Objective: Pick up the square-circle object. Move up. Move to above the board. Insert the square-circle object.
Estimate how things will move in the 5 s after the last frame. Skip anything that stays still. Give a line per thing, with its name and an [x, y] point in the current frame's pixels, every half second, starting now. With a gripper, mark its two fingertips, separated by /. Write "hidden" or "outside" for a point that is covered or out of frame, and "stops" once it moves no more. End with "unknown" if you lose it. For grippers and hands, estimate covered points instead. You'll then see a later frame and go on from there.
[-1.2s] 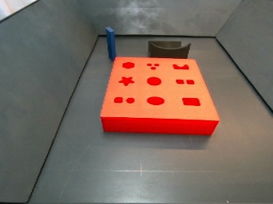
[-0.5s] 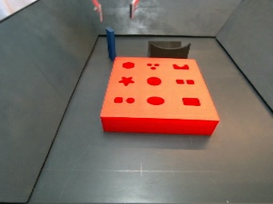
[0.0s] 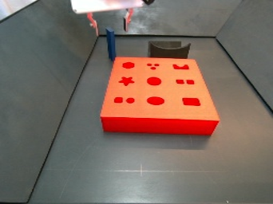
blue square-circle peg: [111, 44] [112, 44] [112, 44] [112, 42] [110, 34] [103, 18] [94, 7] [89, 0] hidden hidden hidden
gripper: [125, 32]/[100, 36] [120, 39]/[106, 41] [117, 39]/[106, 41] [117, 38]/[106, 40] [117, 29]/[106, 30] [109, 13]/[97, 14] outside outside outside outside outside

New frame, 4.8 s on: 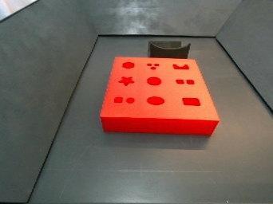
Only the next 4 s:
blue square-circle peg: hidden [134, 0] [131, 0] [128, 5] [126, 23] [126, 43] [127, 63] [124, 75] [122, 78]
gripper: outside outside outside outside [138, 22]/[125, 14] [132, 42]/[128, 32] [132, 65]/[134, 55] [124, 77]/[127, 67] [126, 80]/[128, 69]

